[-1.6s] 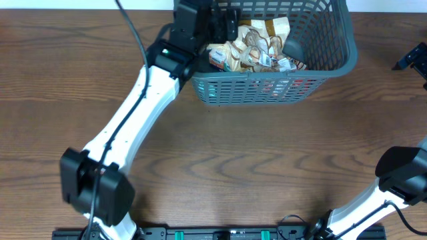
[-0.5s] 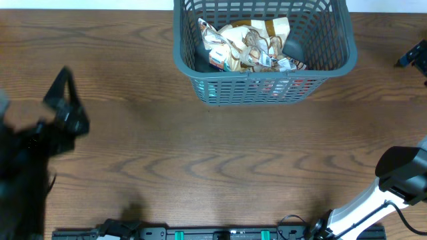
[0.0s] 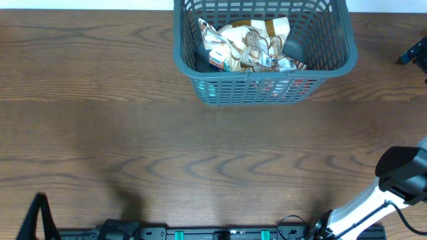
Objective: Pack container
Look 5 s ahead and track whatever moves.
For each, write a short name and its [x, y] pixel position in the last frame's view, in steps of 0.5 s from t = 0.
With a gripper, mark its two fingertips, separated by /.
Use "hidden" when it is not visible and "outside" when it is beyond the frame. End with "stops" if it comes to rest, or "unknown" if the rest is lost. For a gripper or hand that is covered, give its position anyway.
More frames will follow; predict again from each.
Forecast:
robot's left gripper: outside/[33, 205] outside/[47, 227] outside/[49, 229] outside/[49, 229] outside/[49, 229] outside/[43, 228] outside/[56, 179] [63, 131]/[109, 130] [86, 132]/[124, 130] [99, 140]/[132, 136] [98, 140]/[132, 136]
robot's right gripper: [400, 66]/outside [387, 71]/[419, 95] [390, 118]/outside [383, 138]/outside stops

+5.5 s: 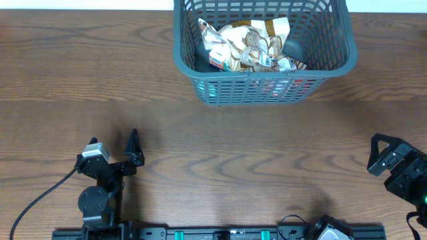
robot's right gripper: [382, 138]/outside [385, 135]/outside [376, 105]/outside [322, 120]/[369, 117] [312, 130]/[353, 129] [311, 126]/[351, 127] [309, 132]/[346, 135] stops

